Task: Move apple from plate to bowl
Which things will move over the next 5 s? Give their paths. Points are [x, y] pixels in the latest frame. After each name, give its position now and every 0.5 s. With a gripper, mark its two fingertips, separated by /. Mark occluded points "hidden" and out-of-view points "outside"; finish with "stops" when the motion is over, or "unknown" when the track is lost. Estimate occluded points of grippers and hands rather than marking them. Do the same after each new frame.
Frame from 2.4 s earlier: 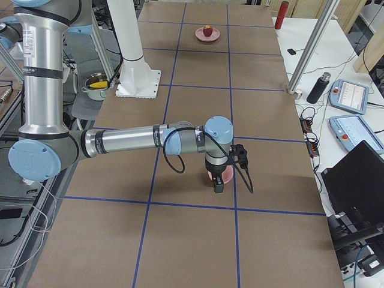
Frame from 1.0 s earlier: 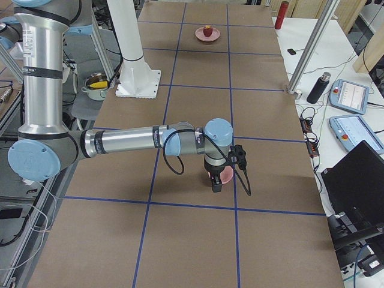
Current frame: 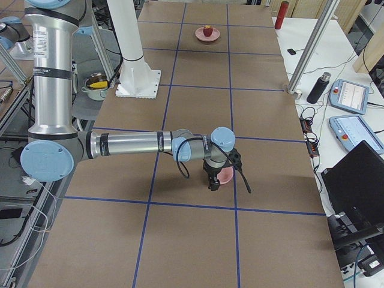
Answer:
pink bowl: [221, 174] [221, 174] [221, 174] [221, 174] [221, 174] [220, 168] [224, 140] [229, 104] [231, 86] stops
robot's right gripper: [206, 169]/[211, 187] [213, 176]/[215, 194] [219, 173]/[218, 190] [218, 172]/[218, 188] [217, 177]/[217, 188] [218, 177]/[218, 178] [223, 153]/[223, 154] [225, 106]/[225, 107] [228, 87]/[228, 88] stops

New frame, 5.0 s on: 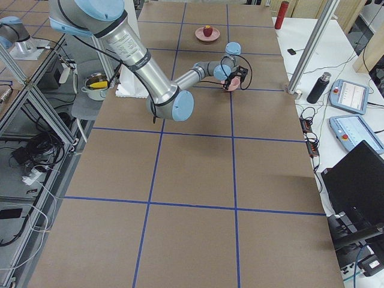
robot's left gripper: outside outside/[207, 2] [207, 9]/[206, 15] [209, 17]/[206, 22] [212, 20]/[207, 25] [212, 25]/[208, 30] [211, 27]/[207, 32] [210, 27]/[206, 32] [210, 28]/[206, 33] [209, 29]/[206, 34] [211, 31]/[209, 36]
robot's right gripper: [227, 88]/[227, 89] [229, 84]/[226, 90] [228, 92]/[222, 104] [222, 105]/[218, 118] [222, 106]/[218, 119] [222, 106]/[218, 119] [222, 106]/[218, 119] [222, 106]/[218, 119] [222, 106]/[218, 119] [222, 107]/[218, 120] [224, 124]/[221, 139]

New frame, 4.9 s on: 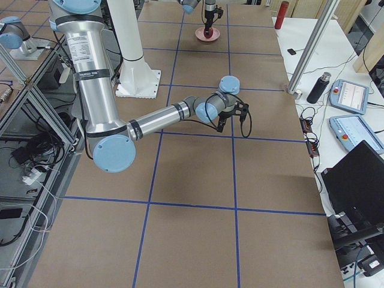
red apple: [208, 32] [215, 39] [221, 57] [229, 74] [229, 77] [230, 80] stops
robot's left gripper: [210, 31]/[207, 35] [215, 37]/[214, 42] [223, 63]/[223, 69] [228, 71]/[229, 78] [229, 76]/[230, 83] [230, 75]/[230, 82] [222, 56]/[222, 62] [216, 25]/[212, 30] [222, 3]/[217, 8] outside/[217, 3] outside/[217, 3]
robot's right gripper: [224, 117]/[220, 131] [220, 144]/[219, 161] [219, 149]/[219, 166] [219, 149]/[218, 167] [219, 150]/[218, 167] [219, 150]/[219, 167] [219, 150]/[219, 167] [221, 151]/[220, 169] [224, 160]/[224, 178] [223, 164]/[225, 182] [224, 161]/[226, 179]

